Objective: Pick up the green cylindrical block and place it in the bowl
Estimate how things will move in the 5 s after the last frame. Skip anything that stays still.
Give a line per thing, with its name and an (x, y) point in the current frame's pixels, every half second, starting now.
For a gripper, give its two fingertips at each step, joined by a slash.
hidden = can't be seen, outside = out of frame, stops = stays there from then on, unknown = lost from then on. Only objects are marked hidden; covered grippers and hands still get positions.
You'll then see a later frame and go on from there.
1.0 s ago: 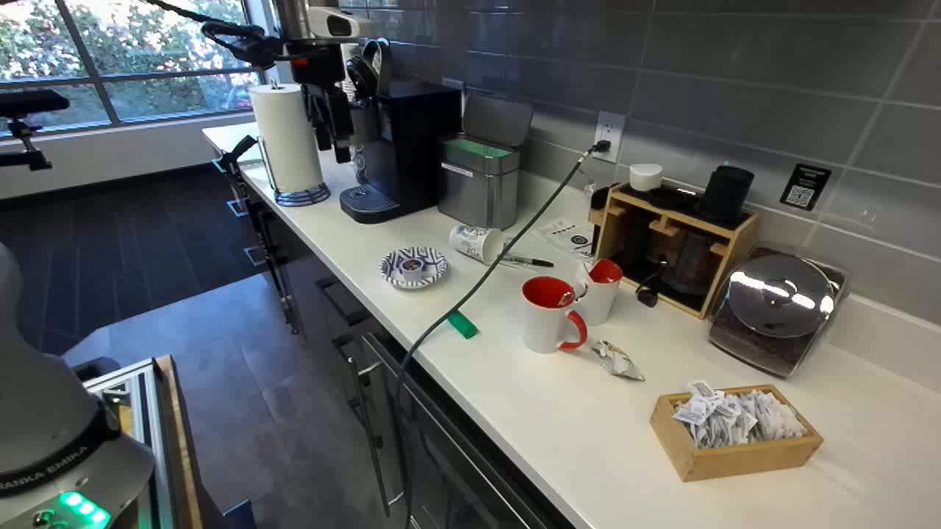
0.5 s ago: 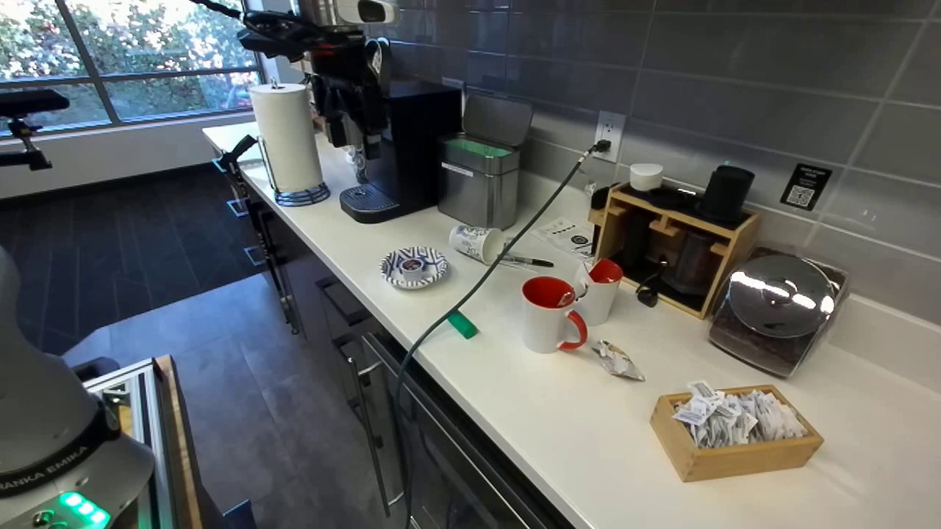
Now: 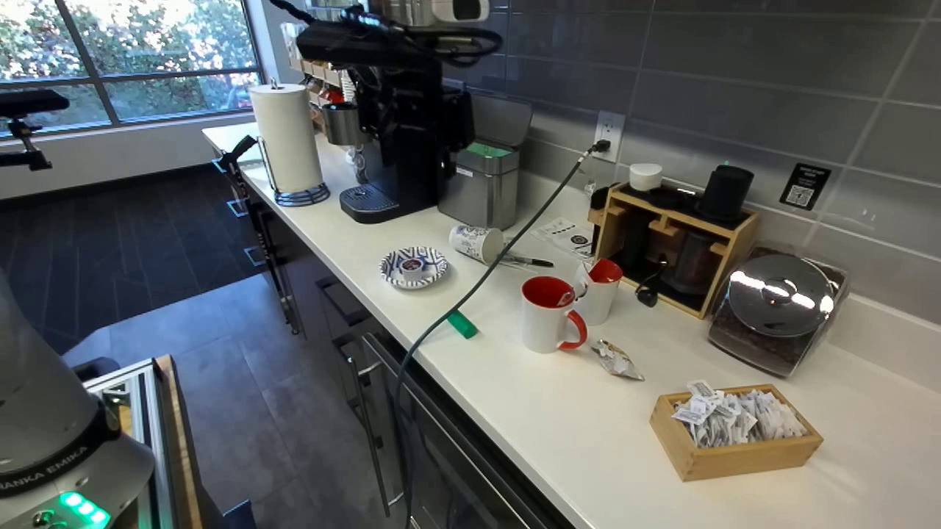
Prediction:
gripper: (449, 178)/(393, 168) (465, 182)/(406, 174) (435, 196)/(370, 194) (396, 246)/(335, 254) (398, 244)/(340, 256) (442, 221)/(399, 254) (430, 258)/(398, 293) (439, 286)/(408, 317) (459, 292)/(429, 321) (469, 301)/(441, 326) (477, 315)/(451, 337)

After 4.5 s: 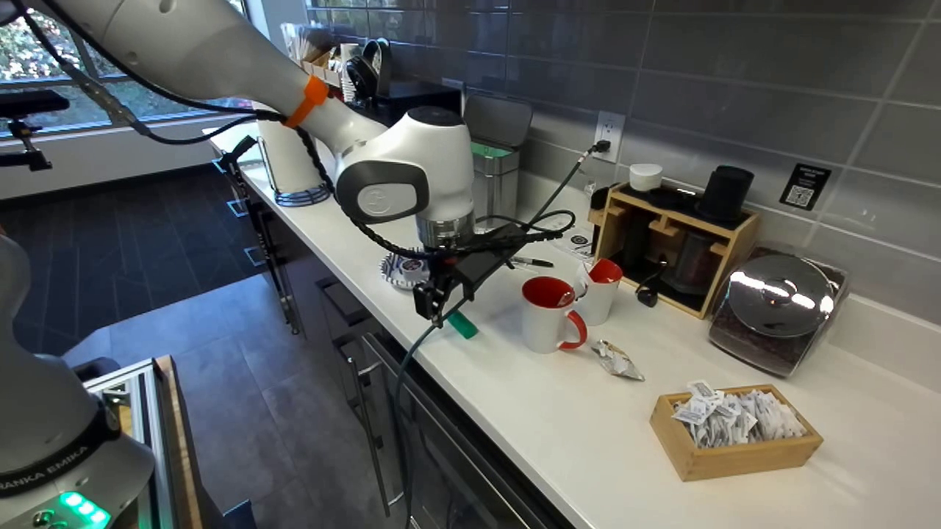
green cylindrical block: (462, 323) (462, 323) (462, 323) (463, 324) (465, 325) (485, 323) (440, 301) (393, 252) (405, 244) (416, 248) (421, 255)
gripper: (467, 300)/(439, 325) (477, 314)/(451, 336) (474, 323)/(453, 338) (477, 323)/(459, 336) (475, 328)/(463, 336) (501, 327)/(488, 336) (451, 303)/(438, 313) (396, 247)/(387, 256) (414, 236)/(408, 246) (423, 247)/(418, 256) (428, 247)/(424, 256)

